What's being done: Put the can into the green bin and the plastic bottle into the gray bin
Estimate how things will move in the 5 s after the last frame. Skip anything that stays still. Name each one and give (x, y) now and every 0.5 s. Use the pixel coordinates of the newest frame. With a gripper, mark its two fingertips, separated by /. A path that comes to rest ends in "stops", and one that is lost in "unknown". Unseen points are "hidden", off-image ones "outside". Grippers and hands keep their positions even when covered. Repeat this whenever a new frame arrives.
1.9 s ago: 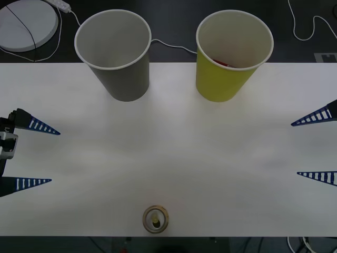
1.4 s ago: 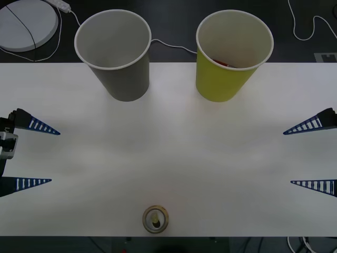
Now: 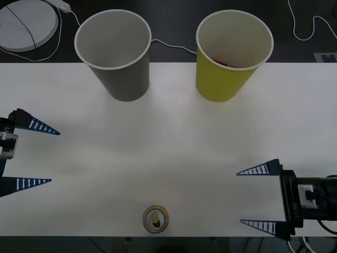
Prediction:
red and gold soda can: (156, 219) (156, 219) (156, 219) (156, 219) (156, 219) (156, 219) (156, 219) (157, 214) (162, 207) (182, 190) (207, 173)
robot's right gripper: (242, 220)/(238, 177) (227, 225)/(226, 182) (212, 228)/(211, 187) (188, 232)/(189, 191) (167, 236)/(168, 196) (153, 240)/(155, 199) (145, 238)/(147, 202) (145, 224)/(146, 214) (150, 215)/(150, 206) (171, 197)/(172, 187) (195, 180)/(197, 171)

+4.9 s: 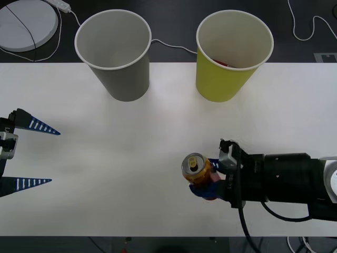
red and gold soda can: (202, 176) (239, 157) (277, 128) (305, 85) (290, 44) (264, 26) hidden hidden hidden hidden hidden
robot's right gripper: (191, 182)/(193, 173) (225, 164)/(229, 156) (261, 135)/(265, 128) (293, 90)/(297, 84) (274, 52)/(279, 47) (248, 33)/(253, 28) (236, 29)/(242, 24) (233, 31)/(244, 17) (237, 35)/(256, 10) (260, 50)/(274, 19) (288, 90)/(290, 50)

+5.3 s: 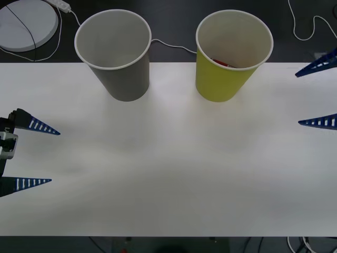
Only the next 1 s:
robot's right gripper: (301, 122)/(298, 78) (306, 157)/(299, 111) (304, 174)/(299, 128)

